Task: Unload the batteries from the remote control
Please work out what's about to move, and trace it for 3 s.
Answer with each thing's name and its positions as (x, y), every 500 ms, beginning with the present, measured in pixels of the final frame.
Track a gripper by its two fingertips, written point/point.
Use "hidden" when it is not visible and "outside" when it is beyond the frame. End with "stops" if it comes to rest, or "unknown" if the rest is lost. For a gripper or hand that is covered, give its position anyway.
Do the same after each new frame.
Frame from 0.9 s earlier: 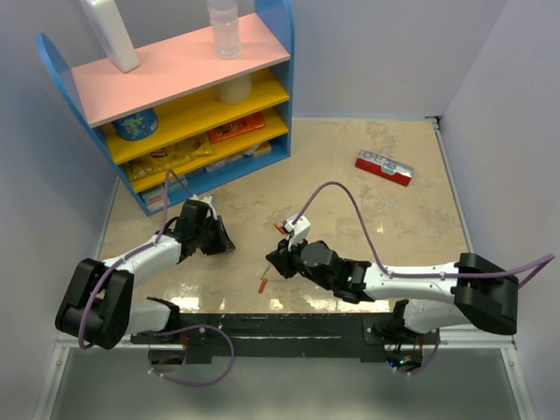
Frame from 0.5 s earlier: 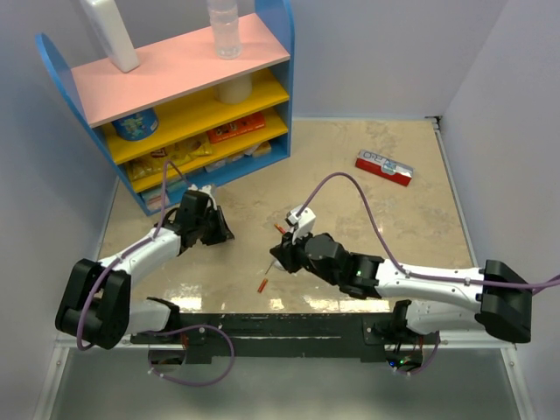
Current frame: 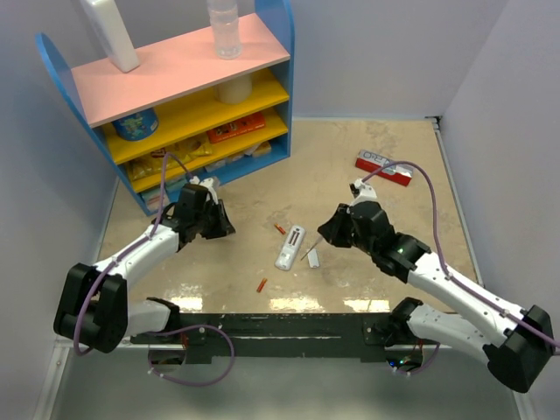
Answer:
thin clear-handled screwdriver: (317, 242) (319, 270) (347, 279) stops
robot's left gripper: (230, 231)/(233, 230) (230, 231)/(234, 231) (230, 230)/(233, 229) (230, 222)/(237, 222) (218, 195)/(239, 206) (211, 205)/(232, 216) (208, 207)/(230, 218)
robot's right gripper: (320, 230)/(323, 230) (324, 253)/(327, 254) (334, 247)/(343, 250) (332, 225)/(354, 228) (344, 209)/(372, 209) (351, 223)/(378, 220) (351, 224)/(378, 221)

